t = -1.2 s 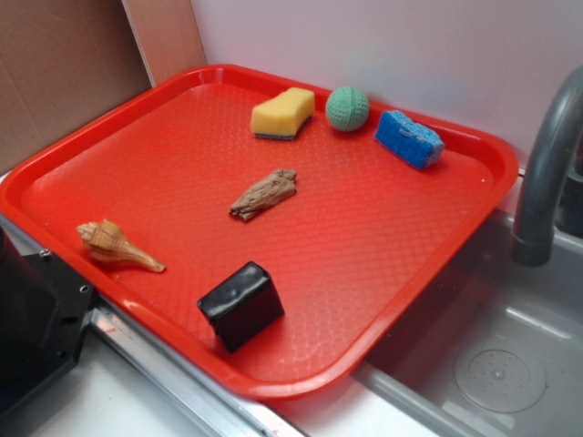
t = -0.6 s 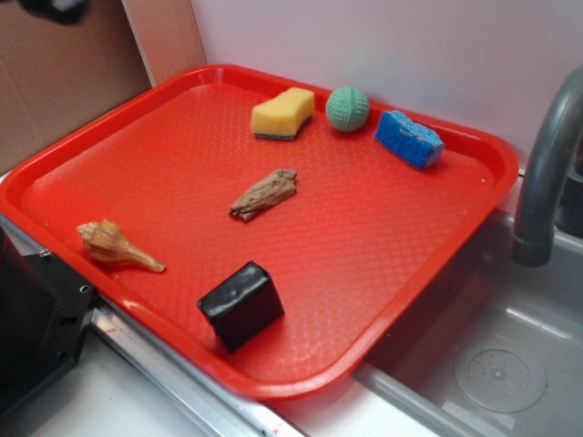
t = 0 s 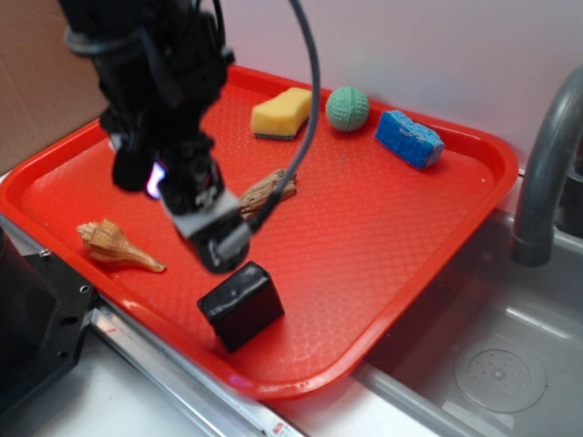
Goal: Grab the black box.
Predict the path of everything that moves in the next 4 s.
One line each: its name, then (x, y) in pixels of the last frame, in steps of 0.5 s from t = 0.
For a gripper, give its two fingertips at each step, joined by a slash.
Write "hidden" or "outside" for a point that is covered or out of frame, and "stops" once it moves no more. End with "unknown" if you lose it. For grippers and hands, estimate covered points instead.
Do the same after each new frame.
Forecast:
black box: (240, 306) (240, 306) (240, 306) (240, 306) (223, 286) (92, 122) (45, 55) (53, 23) (72, 7)
robot's right gripper: (178, 192)/(224, 245) (178, 218)/(223, 273) (205, 277)/(251, 333) (232, 301)/(272, 354) (228, 297)/(253, 329) (101, 129)/(132, 146) (37, 64)/(70, 68) (63, 61)/(96, 66) outside

